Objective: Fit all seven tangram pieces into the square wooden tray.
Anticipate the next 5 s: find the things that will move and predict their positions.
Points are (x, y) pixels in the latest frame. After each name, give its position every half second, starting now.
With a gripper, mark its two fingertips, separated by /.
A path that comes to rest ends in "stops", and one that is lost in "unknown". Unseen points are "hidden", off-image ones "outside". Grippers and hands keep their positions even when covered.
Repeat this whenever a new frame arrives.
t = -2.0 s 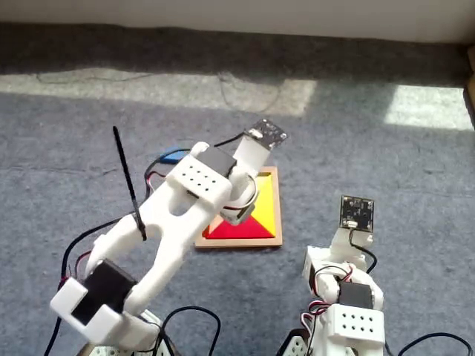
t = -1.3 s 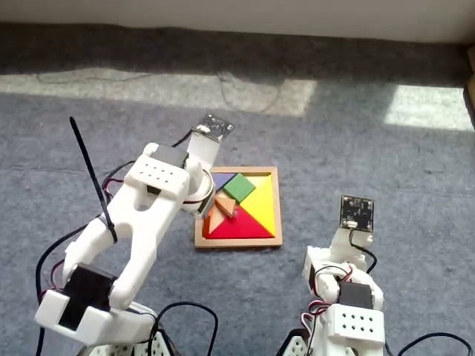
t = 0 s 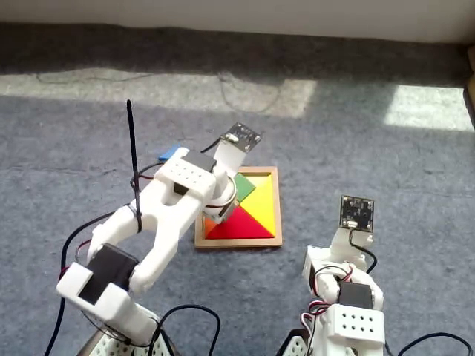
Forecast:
left gripper: (217, 209)/(223, 214) (220, 200)/(226, 204) (170, 177)/(177, 180) (145, 193)/(152, 195) (121, 209)/(127, 209) (101, 222)/(108, 220) stops
right gripper: (316, 260)/(324, 261) (316, 260)/(324, 261) (316, 260)/(324, 261) (296, 237)/(303, 236) (276, 214)/(283, 211) (250, 192)/(258, 188) (198, 178)/(213, 170) (165, 169)/(184, 157) (166, 169)/(180, 159) (173, 168)/(181, 161) (184, 163)/(191, 157)

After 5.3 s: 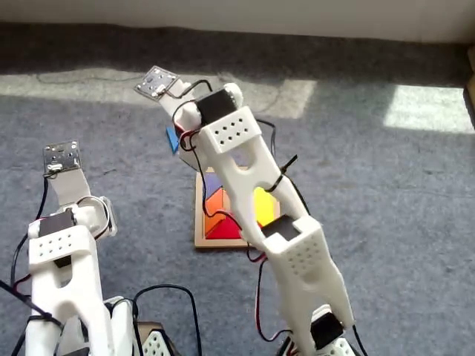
small blue triangle: (174, 139) (174, 139) hidden hidden (167, 137) (167, 137) (167, 137) (167, 137) (167, 137) (167, 151) (168, 169)
left gripper: (100, 221)/(107, 220) (100, 221)/(107, 220) (100, 221)/(107, 220) (100, 221)/(107, 220) (100, 221)/(107, 220) (100, 221)/(107, 220) (88, 195)/(95, 193) (102, 158)/(109, 157) (139, 126)/(146, 126) (153, 136)/(160, 138) (159, 158)/(166, 160)
right gripper: (190, 160)/(197, 155) (209, 165)/(215, 160) (167, 159)/(191, 150) (157, 160)/(184, 149) (164, 156)/(183, 147) (172, 156)/(183, 150) (178, 147)/(186, 142) (208, 151)/(216, 146) (253, 170)/(261, 166) (275, 200)/(284, 197) (291, 227)/(299, 224)

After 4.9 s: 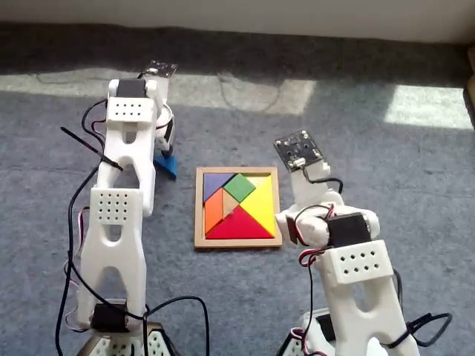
small blue triangle: (168, 165) (167, 184) (167, 184) (167, 184) (166, 184) (161, 182) (166, 178) (175, 174) hidden hidden (252, 188)
left gripper: (159, 154)/(166, 156) (160, 174)/(167, 177) (152, 189)/(189, 189) (148, 190)/(184, 184) (149, 191)/(181, 182) (149, 188)/(173, 181) (155, 181)/(178, 177) (164, 174)/(186, 173) (221, 171)/(230, 184) (245, 175)/(249, 191) (248, 176)/(251, 193)
right gripper: (289, 226)/(297, 223) (301, 228)/(310, 226) (307, 230)/(315, 229) (307, 230)/(315, 229) (307, 230)/(315, 229) (307, 230)/(315, 229) (307, 230)/(315, 229) (307, 230)/(315, 229) (327, 220)/(335, 221) (332, 218)/(340, 219) (333, 217)/(341, 218)

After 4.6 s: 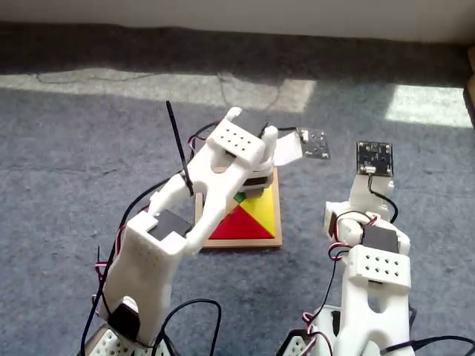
small blue triangle: hidden (252, 188) (252, 188) (258, 177) (258, 177) (255, 178) stops
left gripper: (250, 176)/(252, 192) (247, 176)/(250, 193) (241, 176)/(244, 202) (245, 169)/(249, 184) (247, 169)/(252, 176) (247, 167)/(252, 174) (240, 167)/(246, 173) (206, 171)/(212, 177) (172, 181)/(178, 186) (140, 210)/(147, 213) (138, 226)/(145, 228)
right gripper: (333, 217)/(341, 218) (333, 217)/(341, 218) (333, 217)/(341, 218) (333, 217)/(341, 218) (333, 217)/(341, 218) (333, 218)/(341, 219) (333, 218)/(341, 219) (334, 217)/(342, 218) (335, 216)/(343, 216) (335, 215)/(343, 216) (321, 219)/(329, 219)

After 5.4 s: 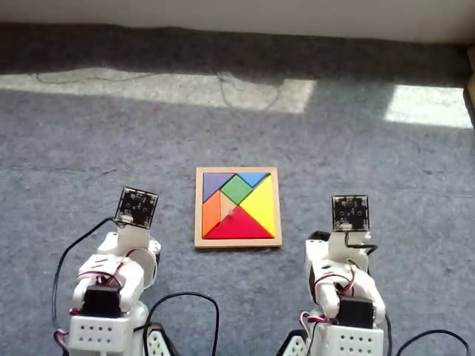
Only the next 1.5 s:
left gripper: (141, 244)/(148, 245) (129, 260)/(137, 260) stops
right gripper: (318, 232)/(326, 233) (315, 254)/(323, 254) stops

